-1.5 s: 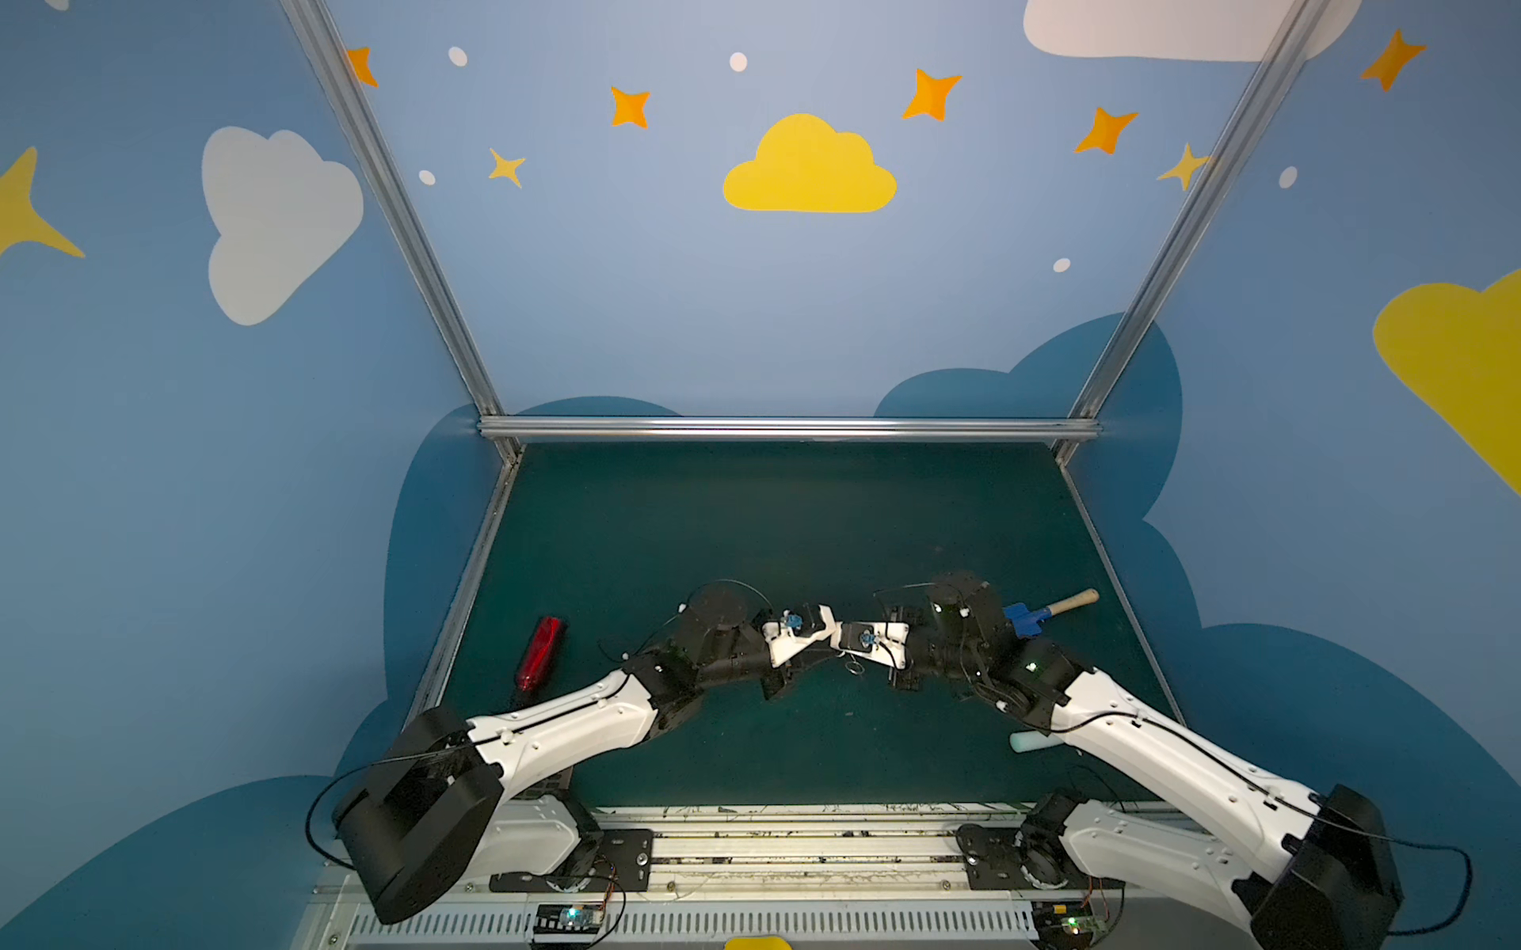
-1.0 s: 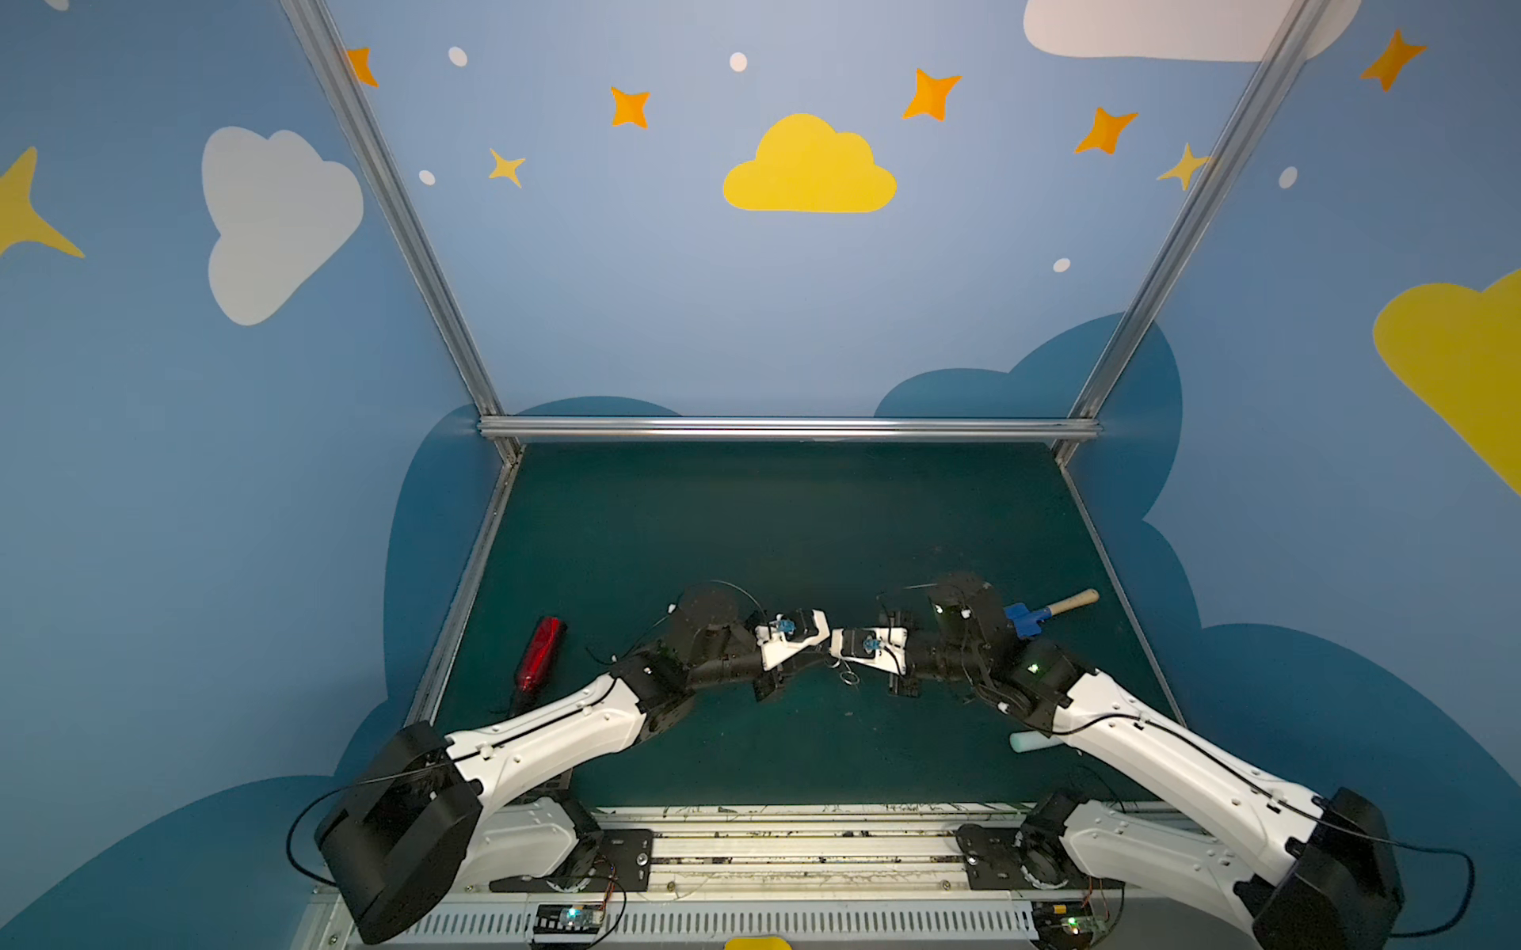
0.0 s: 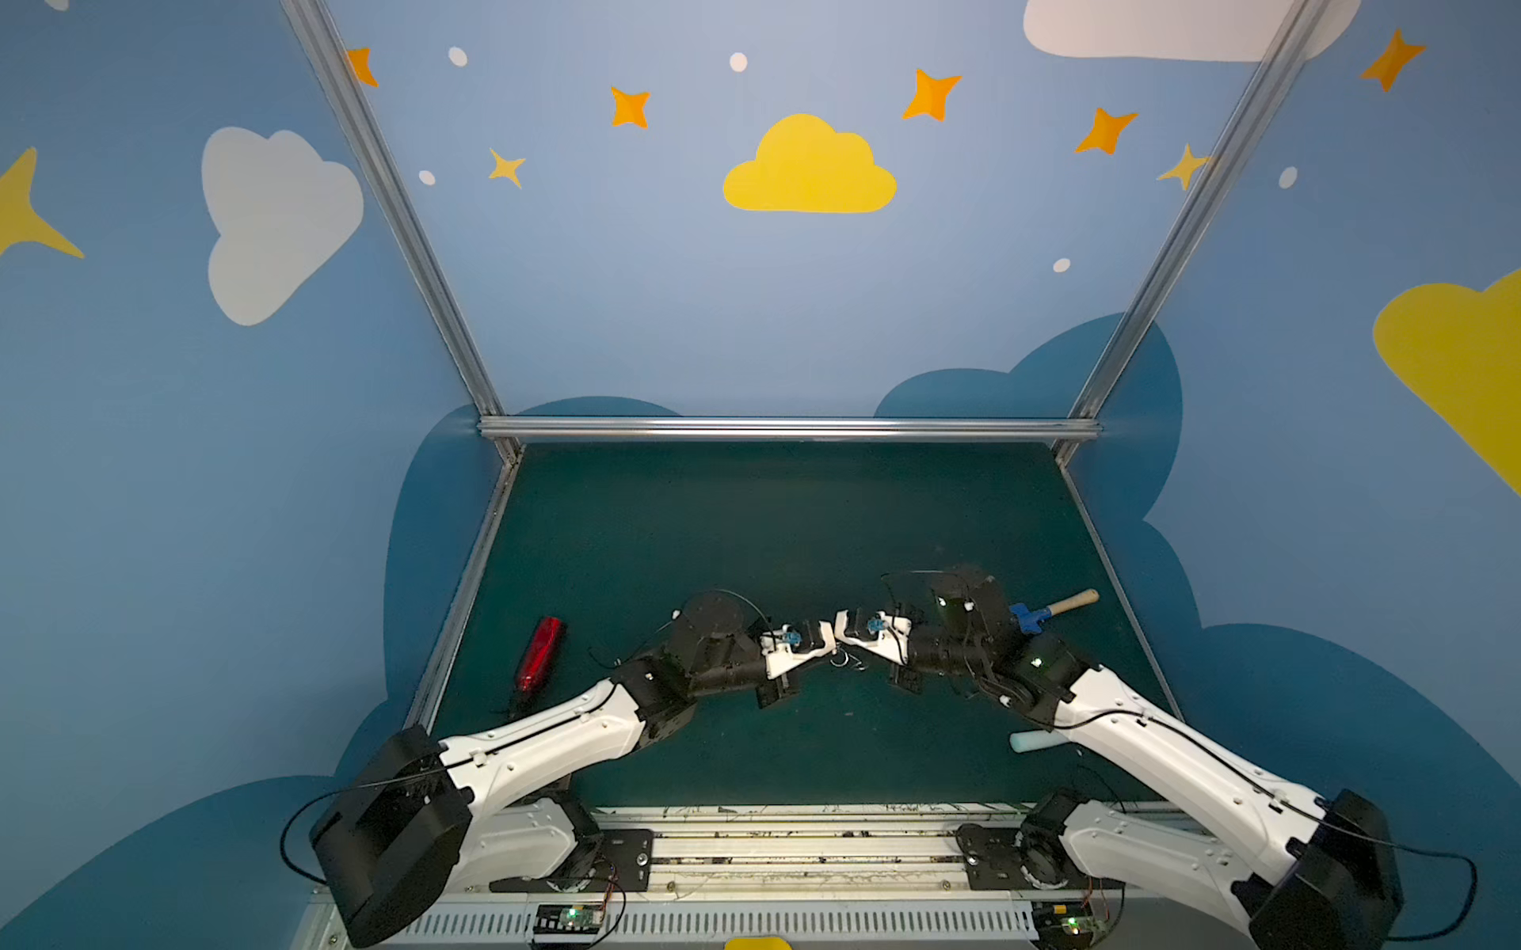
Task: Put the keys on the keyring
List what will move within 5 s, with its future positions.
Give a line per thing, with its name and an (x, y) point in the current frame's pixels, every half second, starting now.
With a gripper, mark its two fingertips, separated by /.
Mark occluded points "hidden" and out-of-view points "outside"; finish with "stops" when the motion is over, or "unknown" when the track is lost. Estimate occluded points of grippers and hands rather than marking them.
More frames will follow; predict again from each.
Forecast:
metal keyring plate with rings: (851, 648) (857, 635) (863, 621) (865, 611) (850, 617) (839, 624) (849, 623) (861, 628) (872, 635) stops
left gripper: (832, 651)/(832, 660) (836, 649)/(836, 659) (840, 647)/(840, 657) (843, 645)/(843, 655) (837, 640)/(838, 650) (826, 633)/(831, 647) (809, 628)/(804, 650) (800, 625)/(789, 643) stops
right gripper: (851, 641)/(848, 651) (853, 643)/(851, 652) (856, 645)/(854, 654) (857, 646)/(854, 655) (851, 646)/(848, 655) (853, 646)/(850, 653) (861, 644)/(859, 651) (873, 649)/(871, 656) (884, 655)/(882, 663) stops

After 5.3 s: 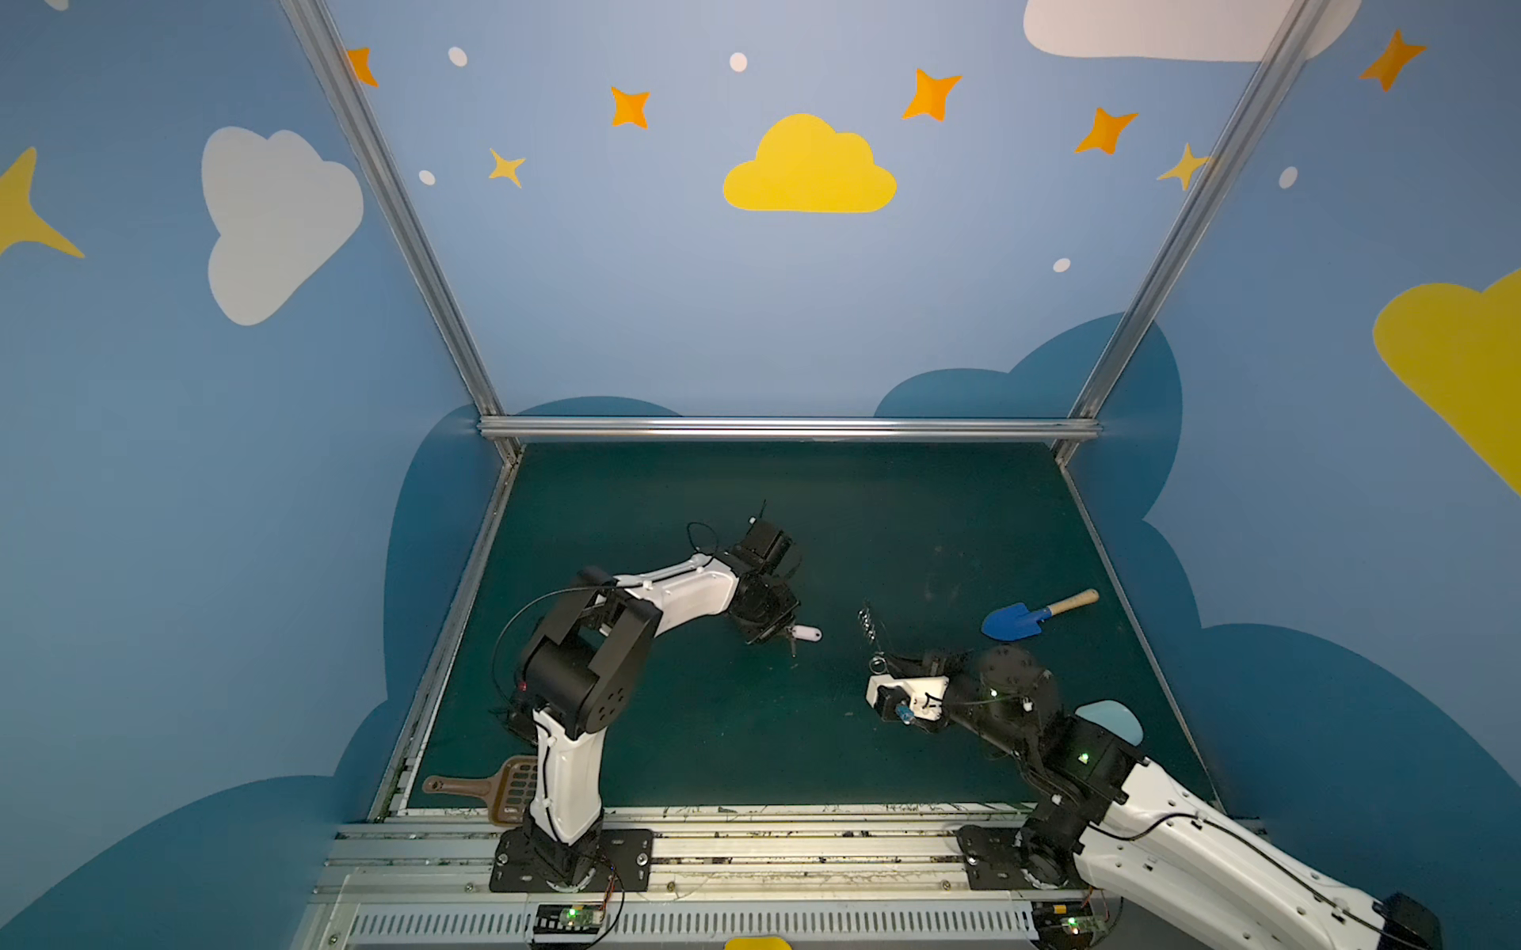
metal keyring plate with rings: (870, 639) (870, 639) (868, 639) (859, 641) (853, 647) (848, 655) (852, 666) (856, 674) (859, 681) stops
key with white tag: (801, 634) (800, 633) (800, 627) (806, 617) (816, 623) (829, 639) (836, 658) hidden hidden hidden hidden
left gripper: (791, 627)/(784, 639) (791, 628)/(787, 635) (793, 619)/(789, 626) (802, 603)/(799, 610) (815, 606)/(813, 613) (832, 622)/(829, 629) (840, 644)/(838, 651) (847, 665)/(845, 672) (852, 679)/(849, 686) (854, 685)/(852, 693) (855, 695)/(852, 702)

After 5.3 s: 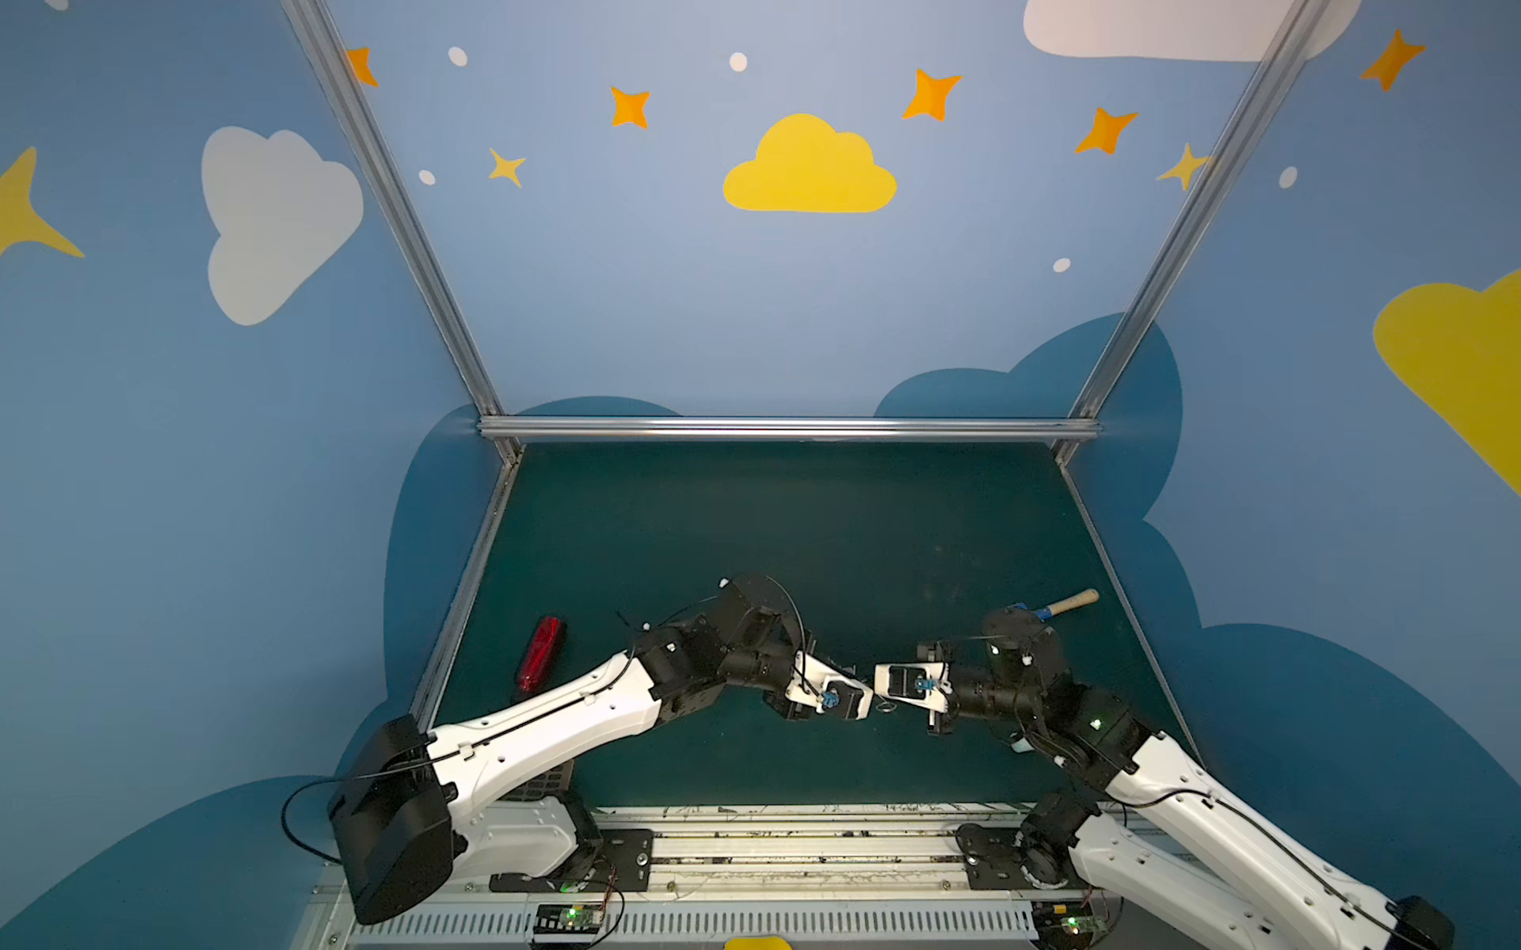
metal keyring plate with rings: (860, 691) (863, 689) (863, 686) (867, 693) (866, 696) (865, 696) (865, 682) (866, 668) (870, 653) stops
left gripper: (853, 701)/(851, 708) (858, 701)/(856, 708) (863, 696)/(860, 703) (865, 691)/(863, 698) (864, 688)/(861, 696) (863, 684)/(861, 691) (866, 671)/(863, 678) (869, 656)/(867, 663) (872, 639)/(872, 646) stops
right gripper: (875, 684)/(875, 691) (882, 684)/(882, 691) (886, 679)/(884, 689) (894, 679)/(891, 693) (894, 673)/(890, 690) (893, 667)/(888, 685) (889, 664)/(884, 678) (884, 658)/(880, 669) (879, 646)/(875, 655) (886, 634)/(882, 644) (896, 635)/(890, 646)

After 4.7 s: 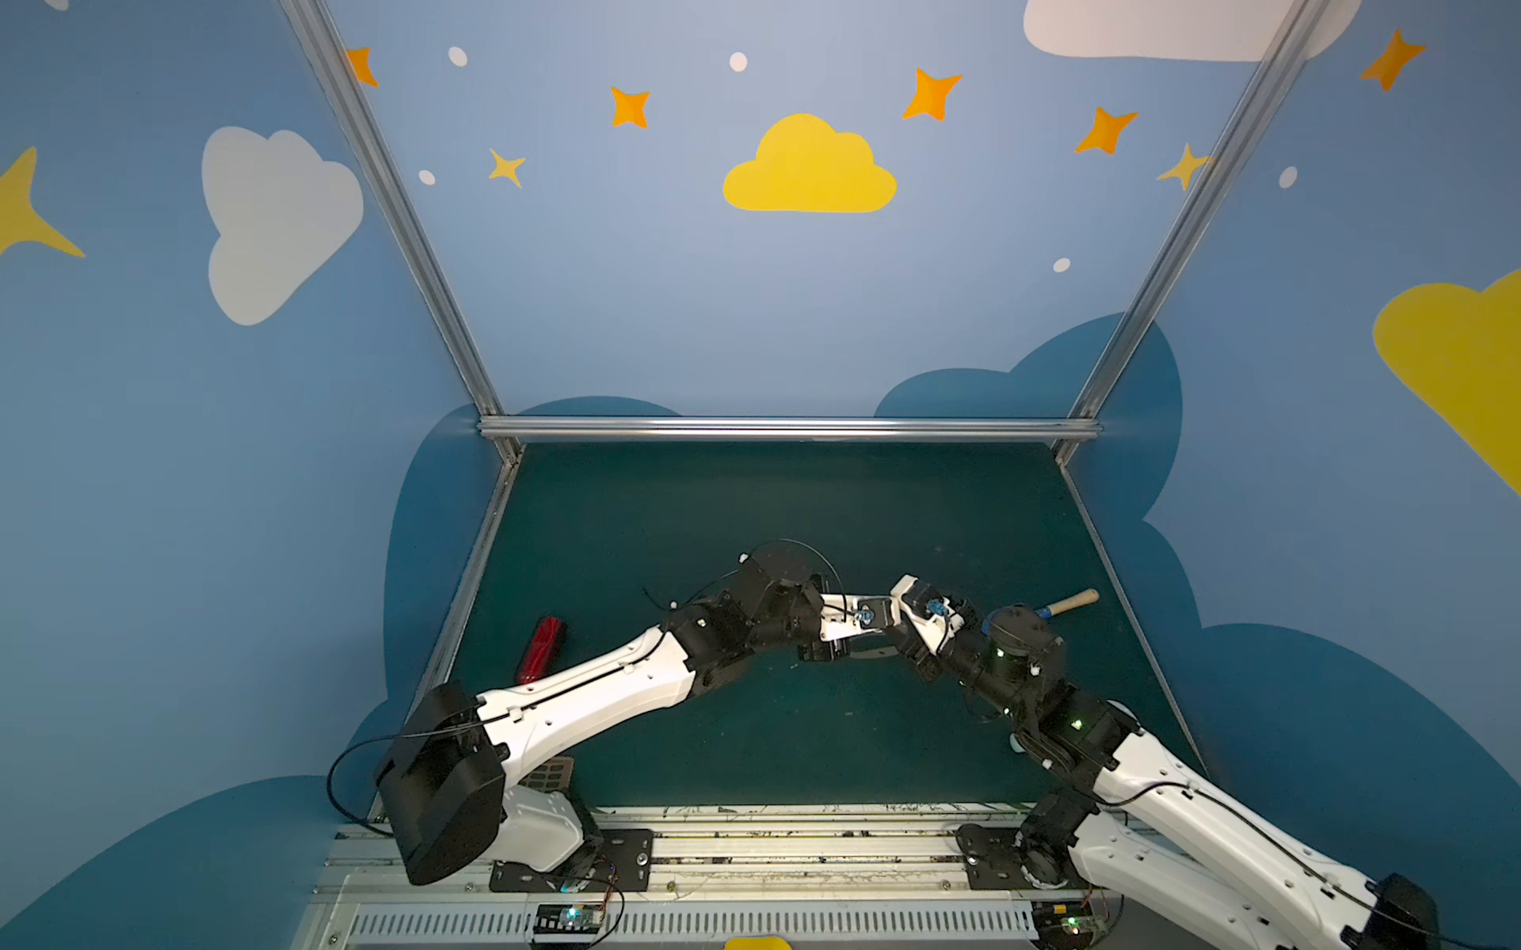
metal keyring plate with rings: (875, 644) (879, 651) (881, 651) (876, 628) (873, 622) (864, 620) (859, 626) (875, 625) (879, 627) (867, 629) (879, 610)
right gripper: (889, 632)/(884, 641) (901, 636)/(894, 648) (907, 636)/(900, 652) (891, 640)/(880, 661) (892, 630)/(880, 651) (883, 617)/(874, 636) (880, 609)/(870, 626) (891, 606)/(882, 622) stops

